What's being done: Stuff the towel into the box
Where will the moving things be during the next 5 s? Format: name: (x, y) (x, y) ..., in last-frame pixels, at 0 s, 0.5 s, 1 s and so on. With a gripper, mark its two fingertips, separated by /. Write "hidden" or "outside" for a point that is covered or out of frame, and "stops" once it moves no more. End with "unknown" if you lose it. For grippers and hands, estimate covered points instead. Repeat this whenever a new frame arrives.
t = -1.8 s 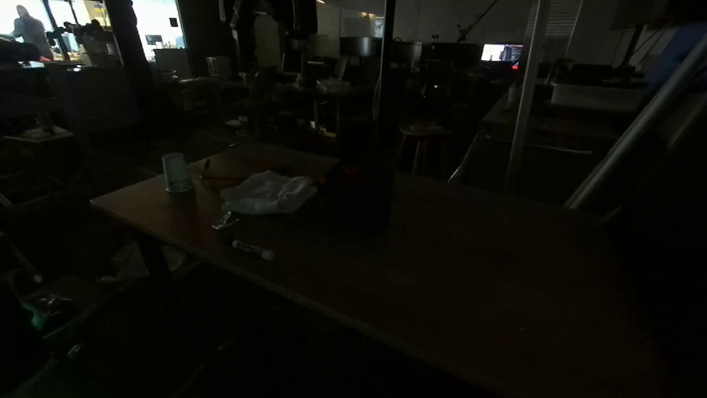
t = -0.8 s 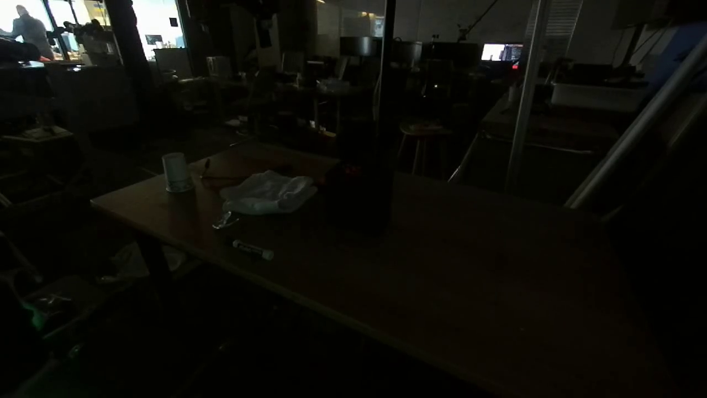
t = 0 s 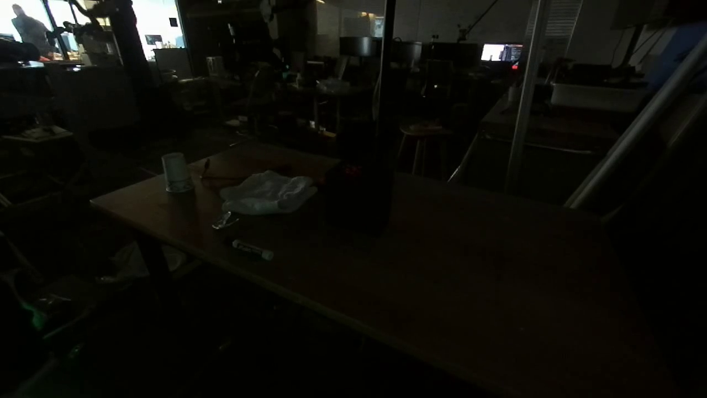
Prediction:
white towel: (268, 193) (268, 193) (268, 193) (266, 194) (260, 195) (254, 196) (242, 186) (272, 148) (343, 145) (356, 159) (359, 174)
gripper: (285, 89)/(250, 91) (279, 135)/(247, 139) (278, 170)/(247, 173) (282, 193)/(254, 194) (269, 192)/(257, 191) (252, 186)/(249, 186) (248, 165)/(245, 165) (277, 125)/(274, 125) (352, 122)/(348, 122) (376, 133)/(373, 134) (369, 157)/(365, 158)

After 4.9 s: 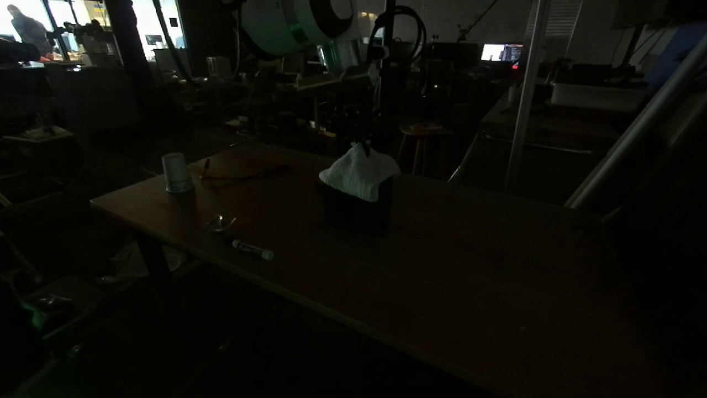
white towel: (359, 174) (362, 178) (359, 178) (355, 177) (350, 175) (340, 174) (339, 173) (344, 171) stops
black box: (358, 197) (358, 197) (356, 198) (353, 200) (350, 200) (342, 199) stops
gripper: (368, 155)/(364, 156) (371, 164)/(367, 164) (364, 169)/(360, 169) (357, 177)/(353, 177) (353, 180)/(349, 180) (330, 186)/(326, 185) (331, 186)/(326, 184) (357, 151)/(331, 146) (359, 129)/(337, 128) (347, 145)/(346, 145) (340, 155)/(340, 155)

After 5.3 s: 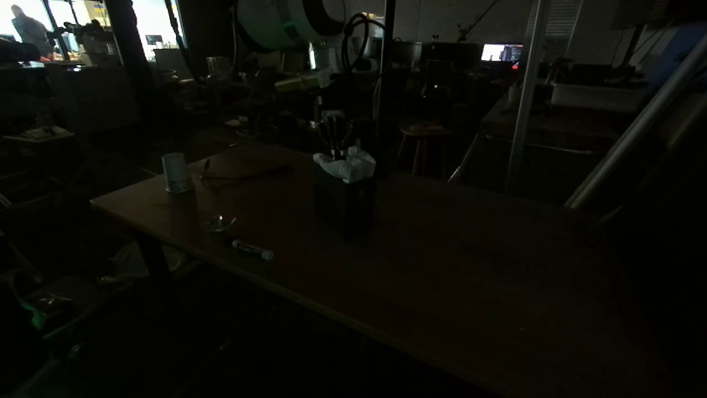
white towel: (345, 172) (345, 181) (342, 189) (338, 195) (338, 192) (338, 189) (338, 188) (338, 188) (338, 188) (338, 192) (337, 196)
gripper: (343, 167)/(343, 167) (345, 181)/(345, 181) (342, 191)/(342, 191) (337, 200)/(336, 200) (336, 197)/(335, 197) (346, 162)/(345, 162) (342, 134)/(341, 134) (333, 139)/(333, 139) (336, 154)/(336, 154) (337, 162)/(337, 162) (337, 174)/(337, 174)

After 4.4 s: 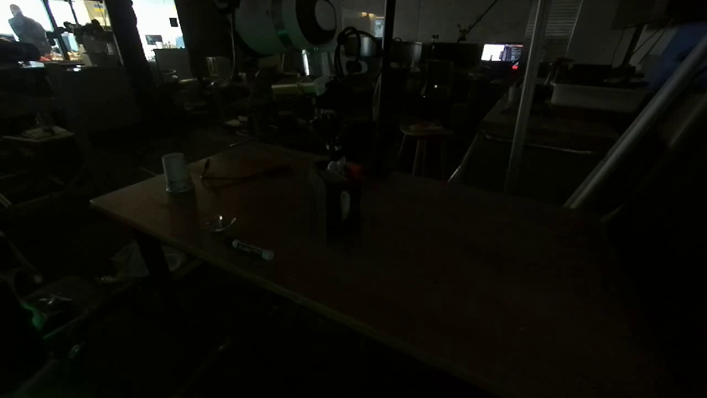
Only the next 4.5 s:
white towel: (338, 191) (337, 195) (337, 198) (336, 202) (335, 206) stops
gripper: (337, 160)/(337, 160) (337, 172)/(337, 172) (334, 180)/(334, 180) (333, 188)/(333, 188) (336, 200)/(336, 200) (332, 205)/(332, 205) (329, 207)/(328, 207) (332, 203)/(332, 203) (349, 182)/(348, 182) (351, 156)/(350, 156)

